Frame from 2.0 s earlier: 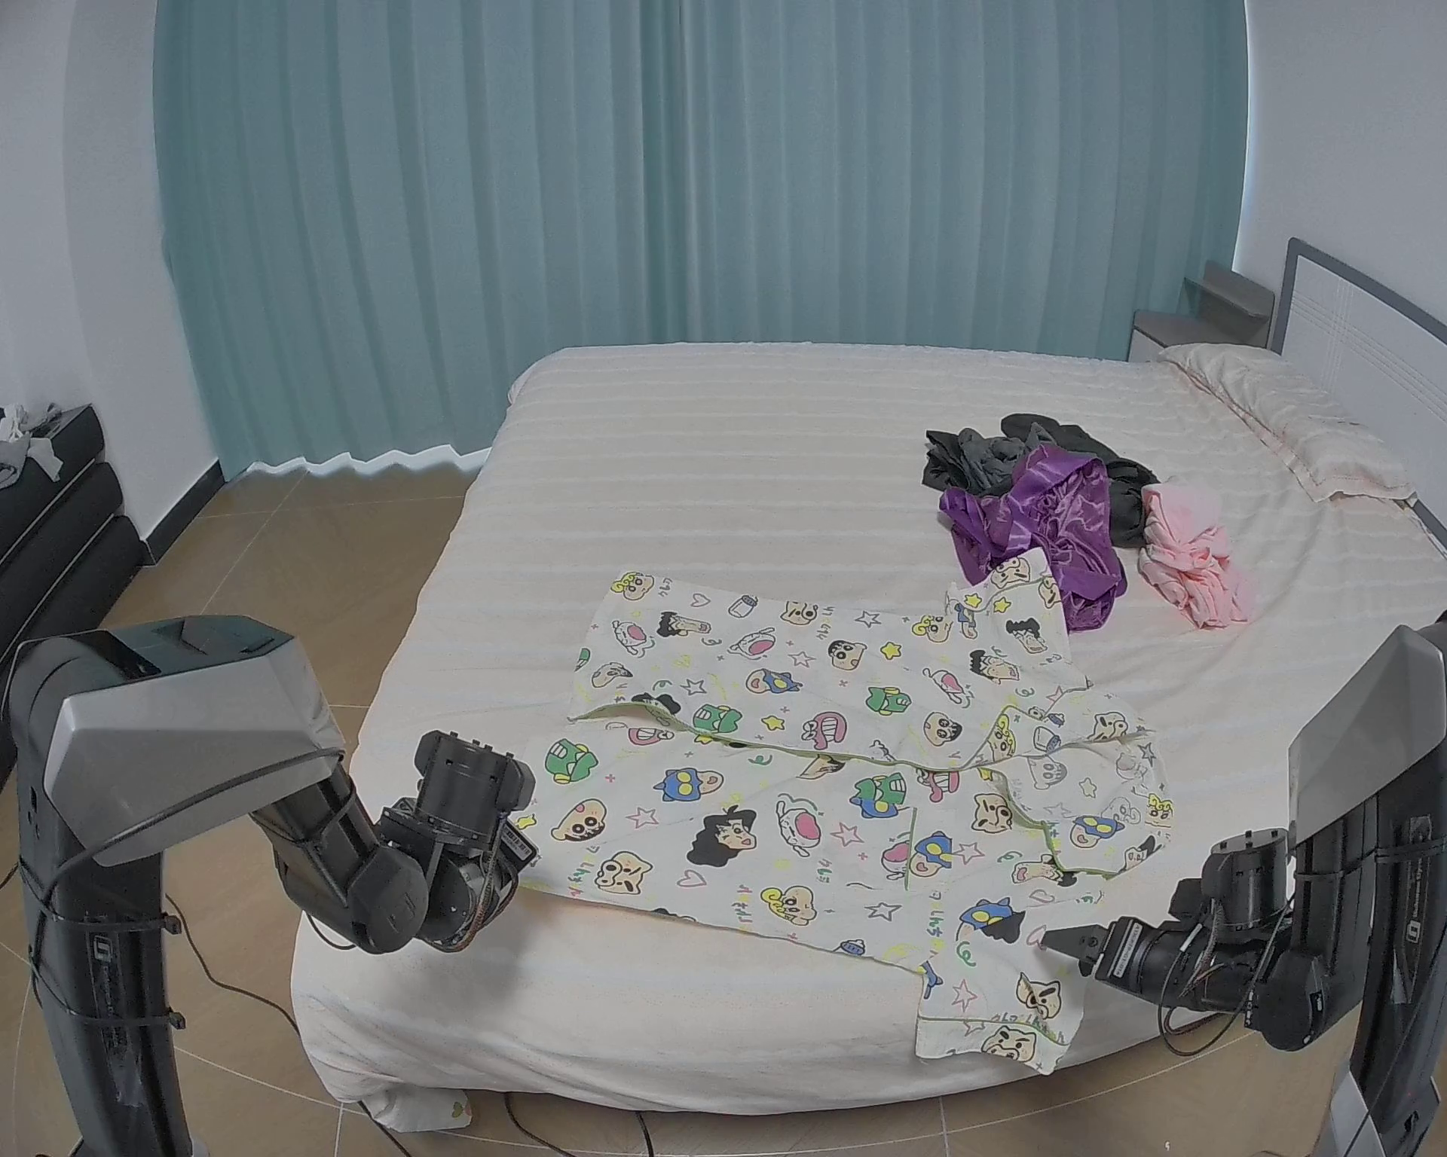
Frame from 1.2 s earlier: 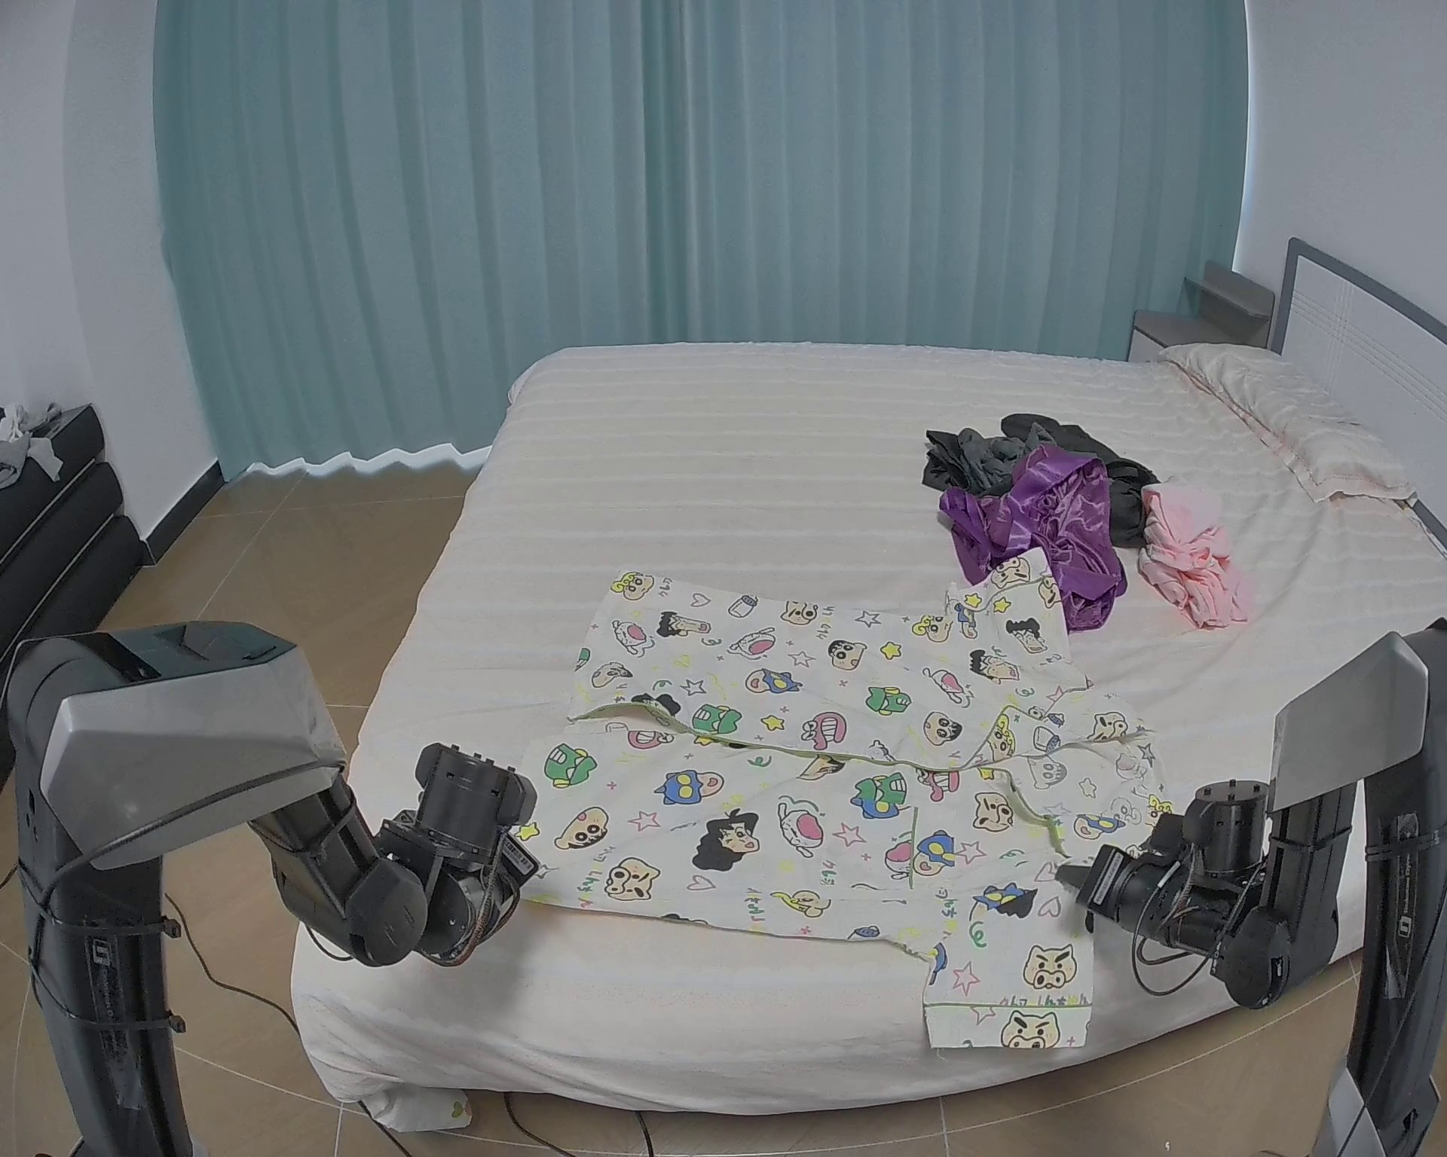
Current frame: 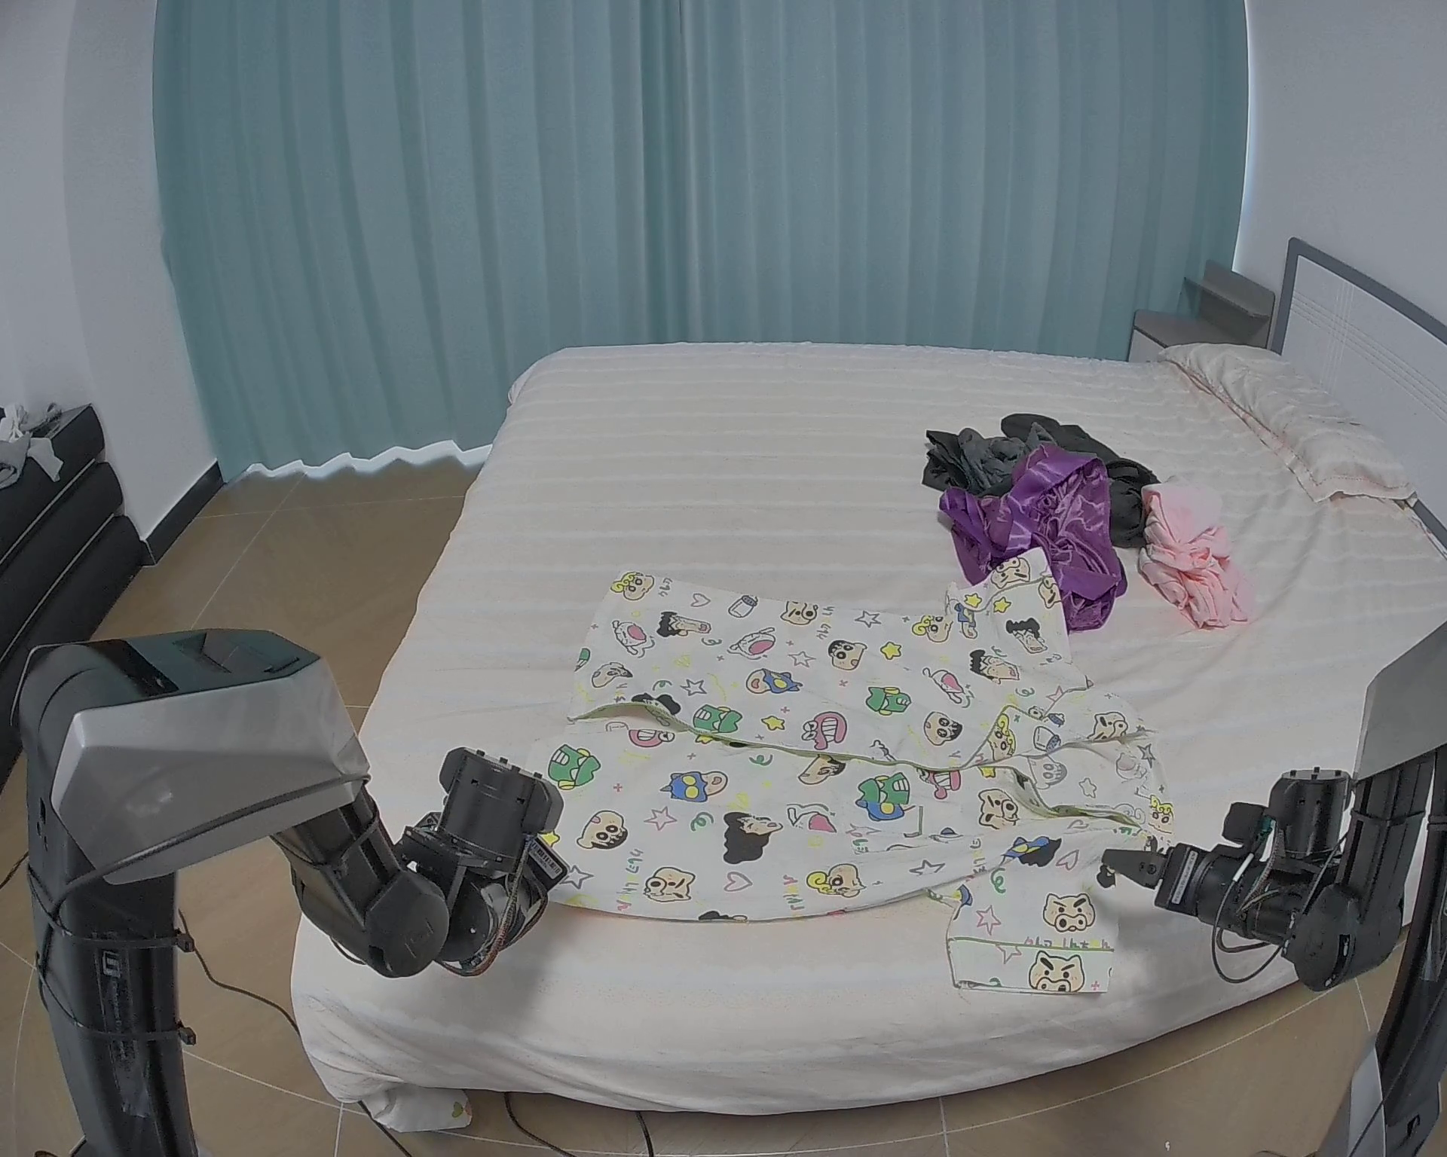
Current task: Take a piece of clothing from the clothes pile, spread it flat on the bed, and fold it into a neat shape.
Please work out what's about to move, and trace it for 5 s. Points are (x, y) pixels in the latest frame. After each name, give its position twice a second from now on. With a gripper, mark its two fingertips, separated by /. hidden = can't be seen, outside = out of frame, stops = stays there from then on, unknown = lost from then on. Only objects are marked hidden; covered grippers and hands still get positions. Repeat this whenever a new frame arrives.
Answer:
cartoon-print pajama shirt: (864, 775) (864, 775) (864, 775) (864, 775) (865, 777) (867, 787) (867, 807) (863, 832) (858, 854) (856, 853) (854, 834)
robot's left gripper: (518, 882)/(521, 879) (518, 878)/(521, 874) (519, 875)/(522, 872) (519, 874)/(522, 871) (518, 876)/(522, 873) (518, 908)/(522, 905) (507, 971)/(511, 970) (496, 1028)/(501, 1027) (490, 1069)/(495, 1069) (513, 988)/(519, 987) (526, 906)/(531, 905)
robot's right gripper: (1115, 853)/(1175, 873) (1065, 950)/(1128, 960) (1042, 977)/(1110, 984) (1043, 969)/(1100, 977) (1084, 976)/(1087, 977) (1115, 1009)/(1119, 1010) (1169, 1024)/(1173, 1024) (1189, 1048)/(1193, 1048) (1199, 1077)/(1203, 1077) (1211, 1005)/(1215, 1005) (1212, 925)/(1216, 926)

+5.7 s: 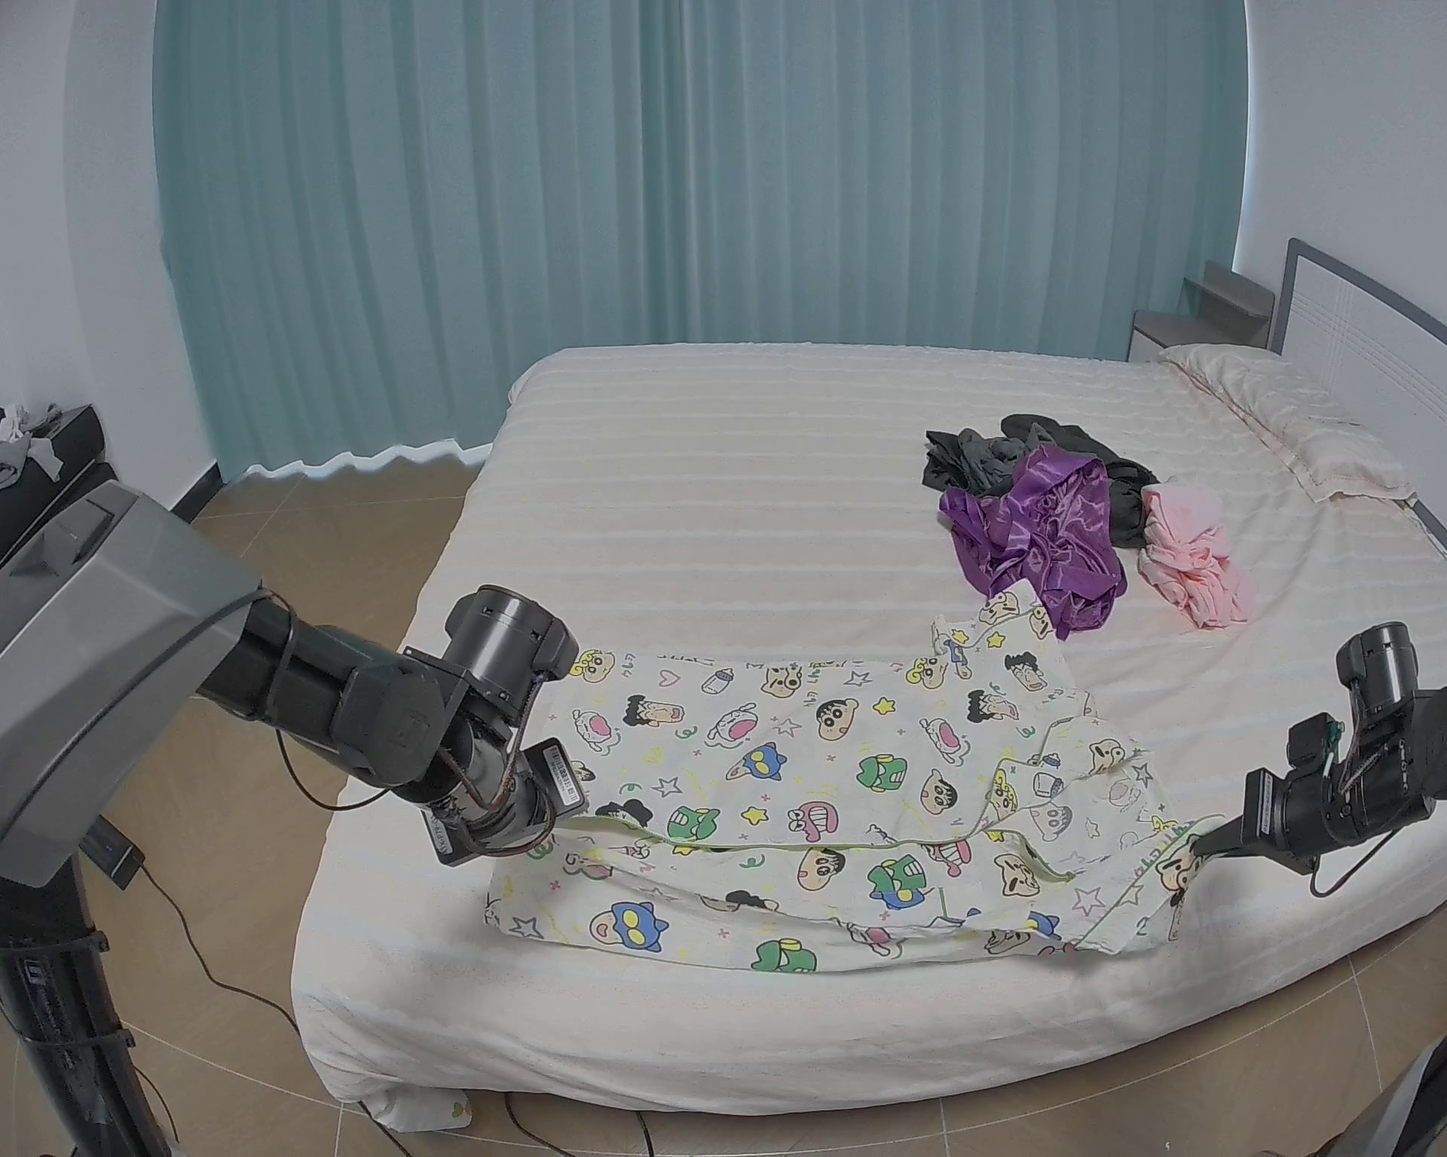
robot's left gripper: (533, 825)/(537, 823) (547, 792)/(552, 790) (547, 782)/(551, 780) (546, 785)/(550, 783) (519, 805)/(588, 760) (470, 820)/(550, 755) (471, 879)/(535, 784) (479, 901)/(544, 800) stops
robot's right gripper: (1197, 843)/(1200, 845) (1180, 805)/(1184, 807) (1149, 771)/(1153, 774) (1123, 749)/(1127, 752) (1091, 737)/(1145, 781) (1090, 706)/(1134, 798) (1088, 726)/(1132, 812) (1079, 752)/(1123, 834) (1091, 780)/(1099, 796) (1107, 795)/(1109, 798) (1085, 753)/(1127, 827)

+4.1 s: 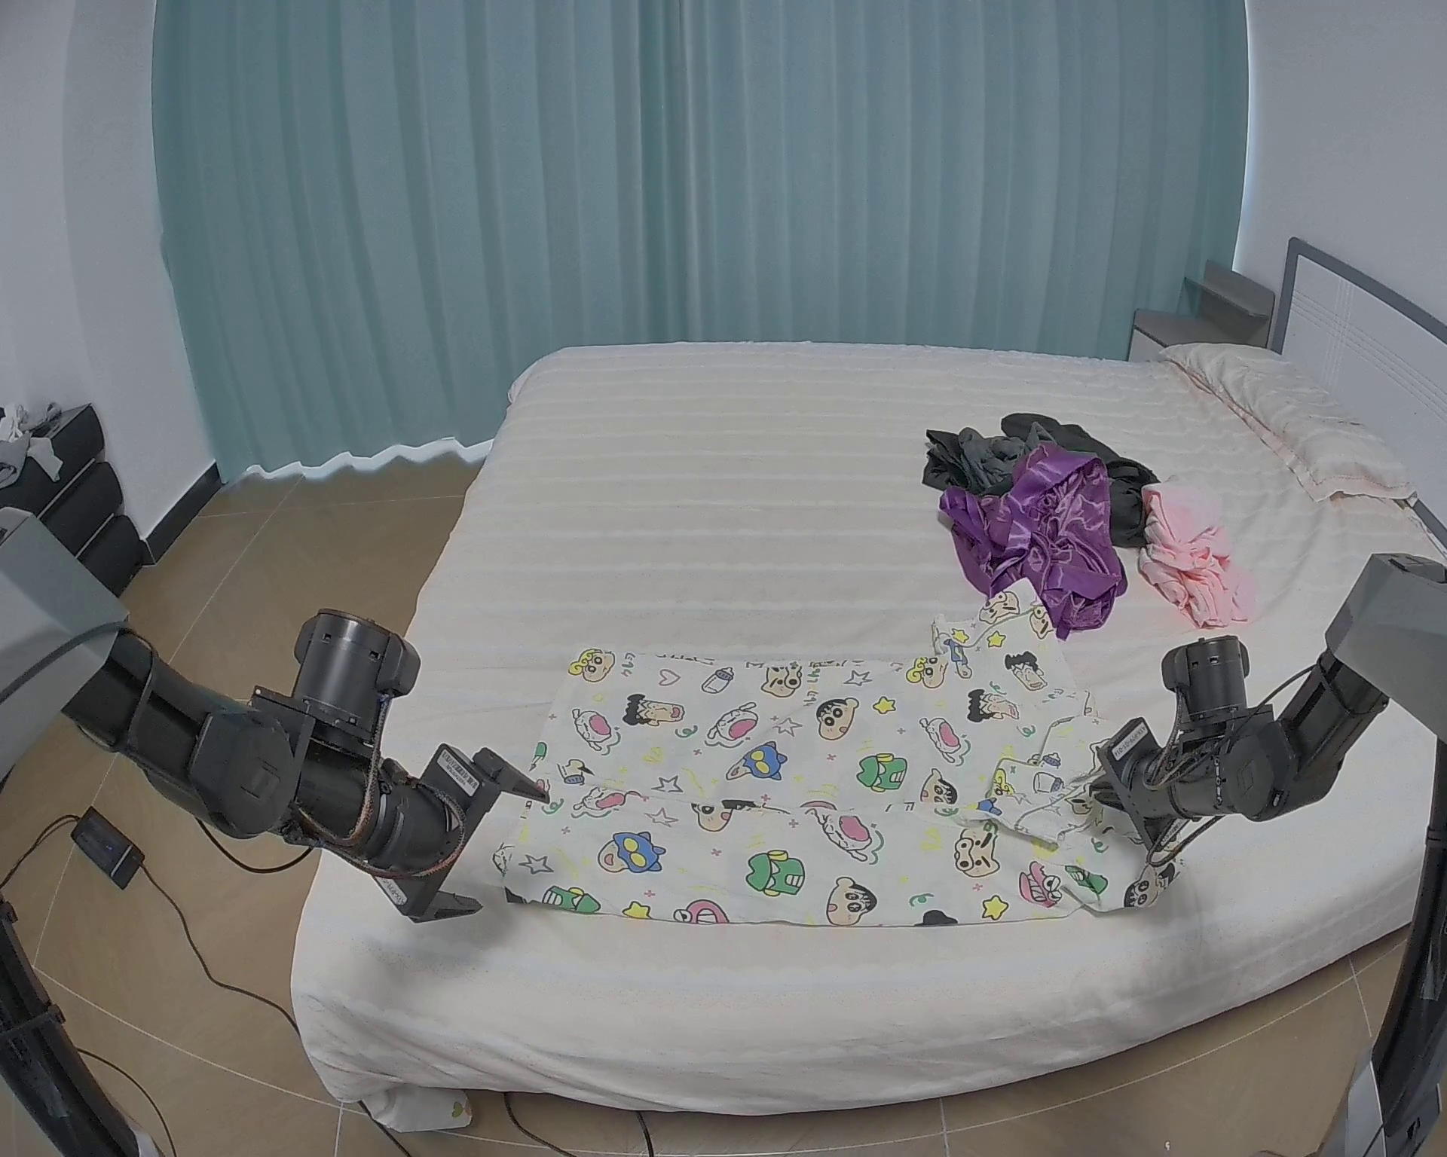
robot's right gripper: (1097, 790)/(1099, 794) (1109, 801)/(1110, 804) (1081, 743)/(1127, 822) (1069, 736)/(1115, 814) (1083, 785)/(1085, 789) (1099, 778)/(1101, 781) (1116, 771)/(1119, 774) (1119, 829)/(1122, 832) (1092, 855)/(1138, 891) (1020, 806)/(1101, 871) (877, 810)/(965, 866)

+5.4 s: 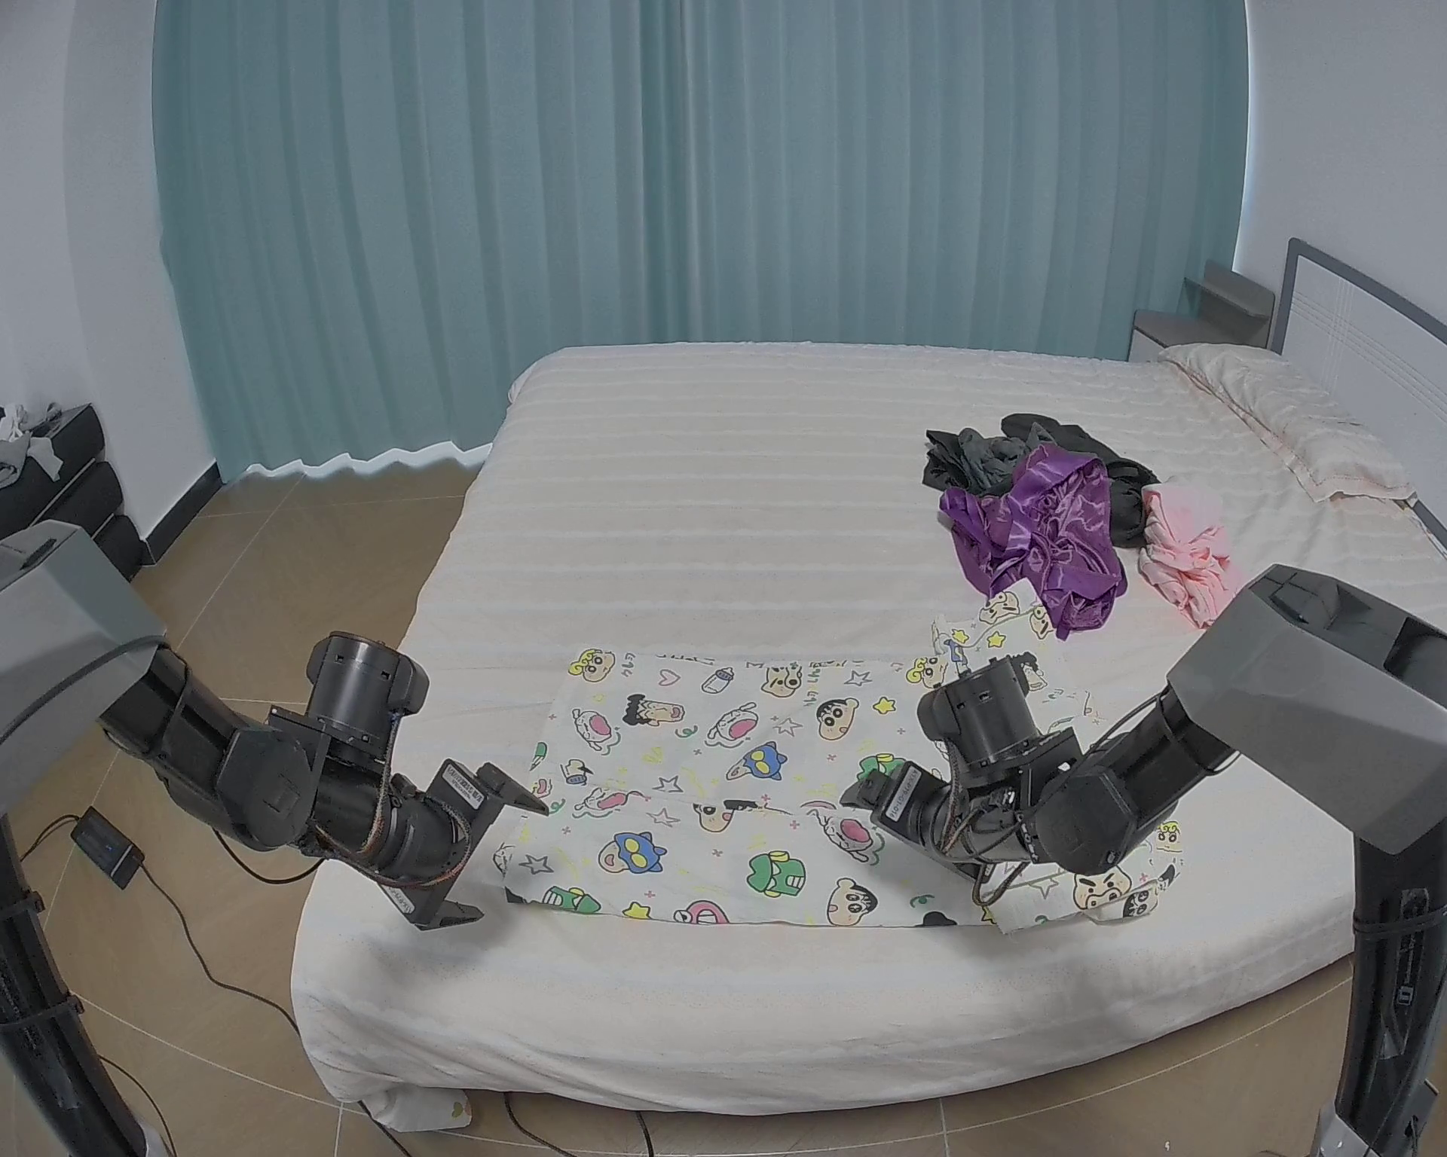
cartoon-print pajama shirt: (850, 789) (850, 789) (850, 789) (850, 789) (850, 789) (850, 789) (850, 789) (852, 790) (851, 792) (814, 834) (762, 865)
robot's right gripper: (854, 789)/(939, 843) (855, 753)/(937, 806) (928, 763)/(1009, 826) (1082, 816)/(1153, 879) (1093, 814)/(1158, 871) (1084, 825)/(1141, 874) (1125, 876)/(1128, 879) (1105, 889)/(1149, 924) (1108, 806)/(1161, 883) stops

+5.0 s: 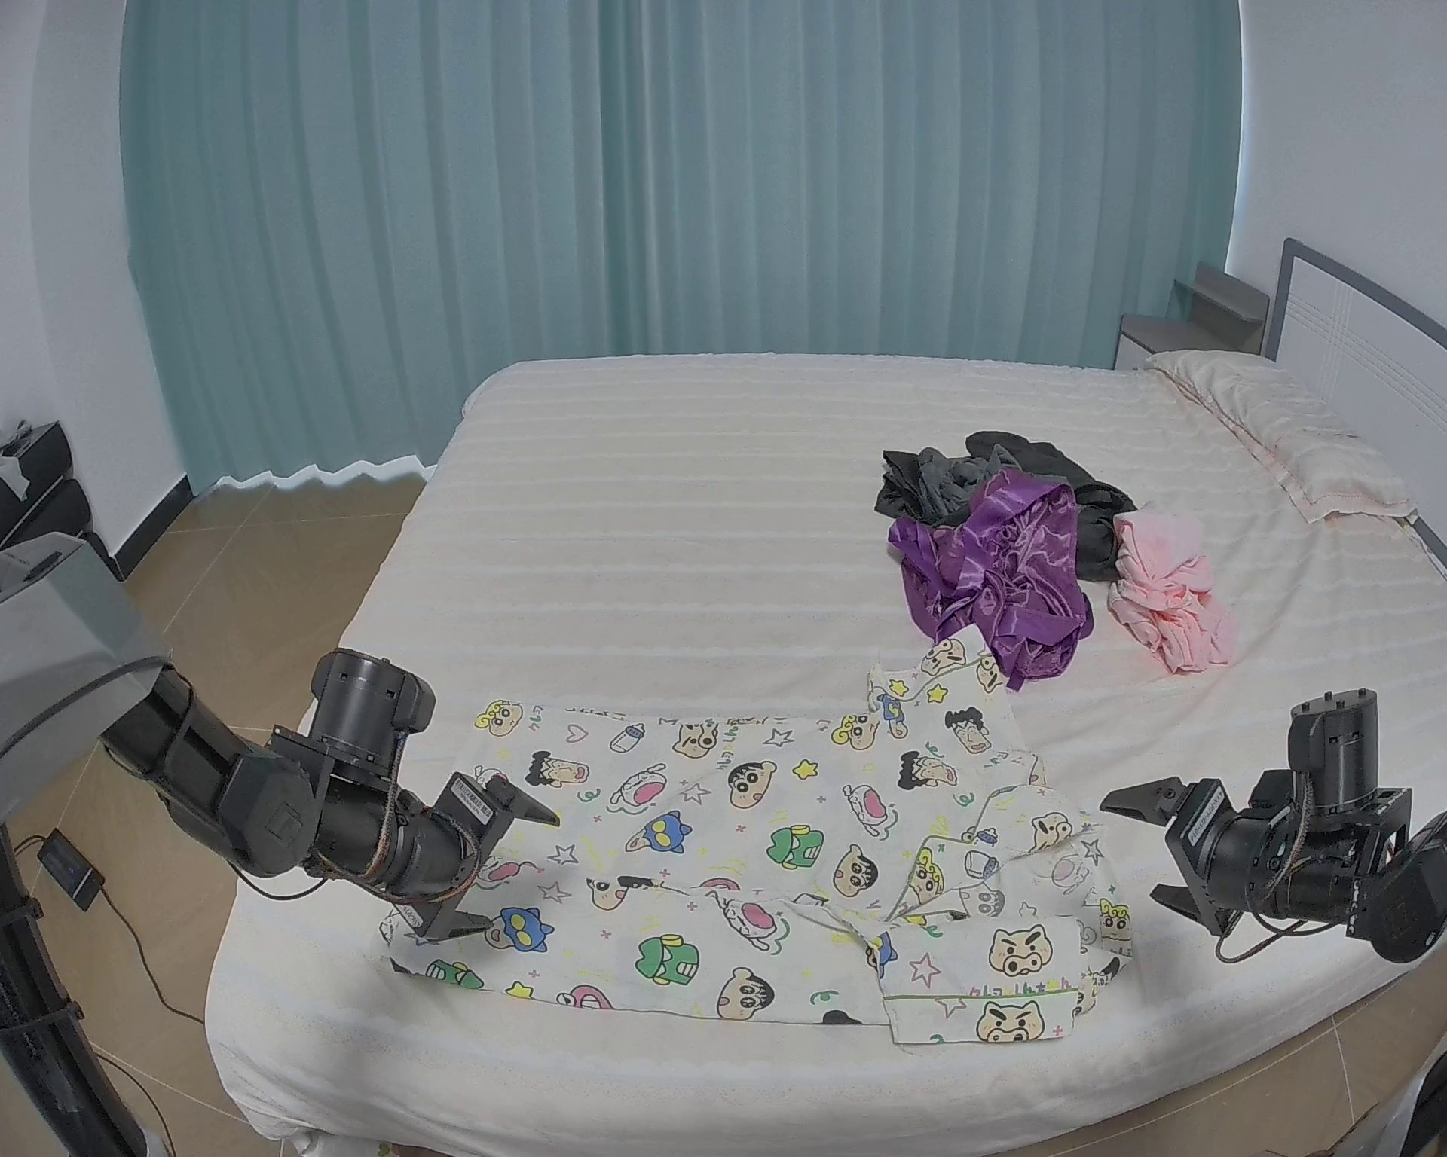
cartoon-print pajama shirt: (762, 865) (762, 868) (739, 882) (730, 894) (732, 924) (732, 944) stops
robot's left gripper: (491, 922)/(554, 827) (480, 891)/(540, 791) (475, 882)/(535, 781) (471, 867)/(526, 764) (468, 868)/(523, 765) (441, 791)/(515, 715) (414, 742)/(491, 715) (425, 777)/(491, 753) (431, 785)/(497, 763) (428, 789)/(495, 768) (461, 786)/(464, 785)
robot's right gripper: (1108, 803)/(1156, 888) (1102, 814)/(1152, 897) (1101, 815)/(1151, 898) (1100, 817)/(1150, 899) (1100, 817)/(1150, 899) (1099, 820)/(1150, 901) (1078, 836)/(1146, 892) (1055, 853)/(1127, 901) (1045, 838)/(1118, 887) (1024, 820)/(1097, 869) (999, 756)/(1072, 799)

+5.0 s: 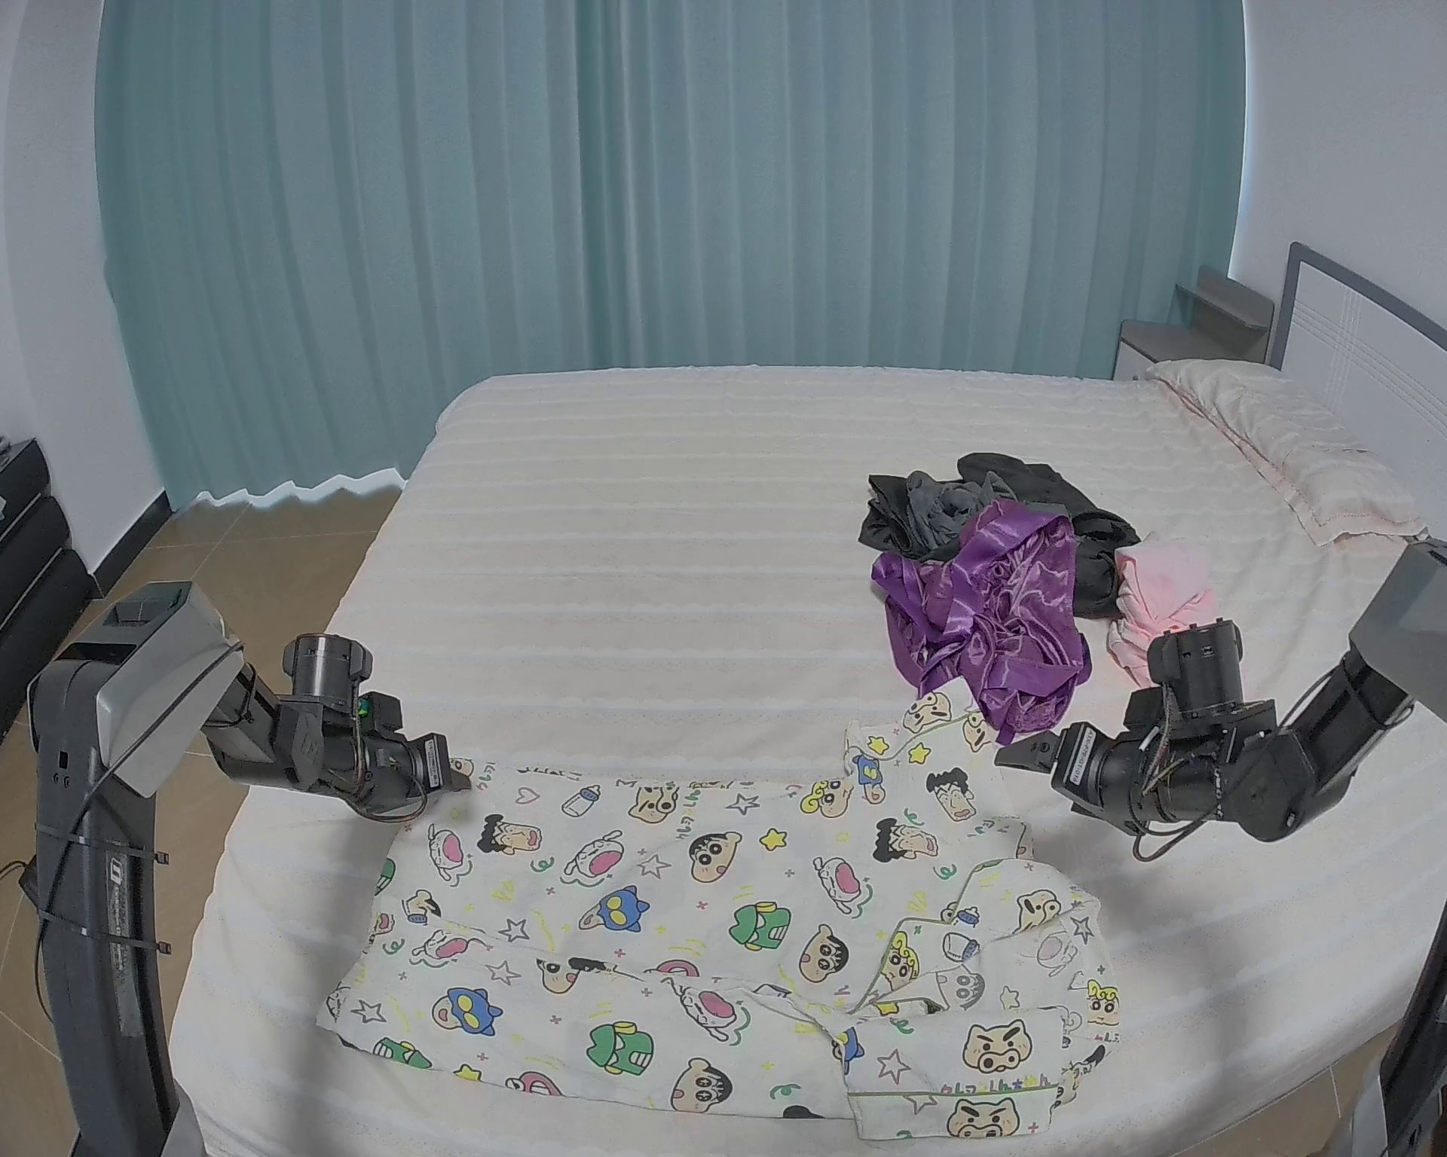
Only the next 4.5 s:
cartoon-print pajama shirt: (732, 945) (730, 945) (730, 944) (728, 944) (726, 943) (726, 953) (726, 971) (726, 988) (726, 997) (726, 1003)
robot's left gripper: (461, 786)/(464, 785) (449, 786)/(452, 785) (463, 794)/(466, 794) (464, 785)/(467, 784) (450, 760)/(454, 759) (425, 749)/(428, 748) (409, 802)/(412, 801) (398, 857)/(401, 857) (405, 893)/(409, 893) (409, 919)/(412, 919)
robot's right gripper: (999, 756)/(1072, 799) (955, 759)/(1024, 790) (915, 754)/(969, 773) (945, 759)/(948, 761) (962, 756)/(965, 757) (981, 757)/(983, 759) (997, 804)/(999, 805) (1010, 891)/(1011, 892) (1003, 956)/(1005, 956) (1014, 1003)/(1017, 1002)

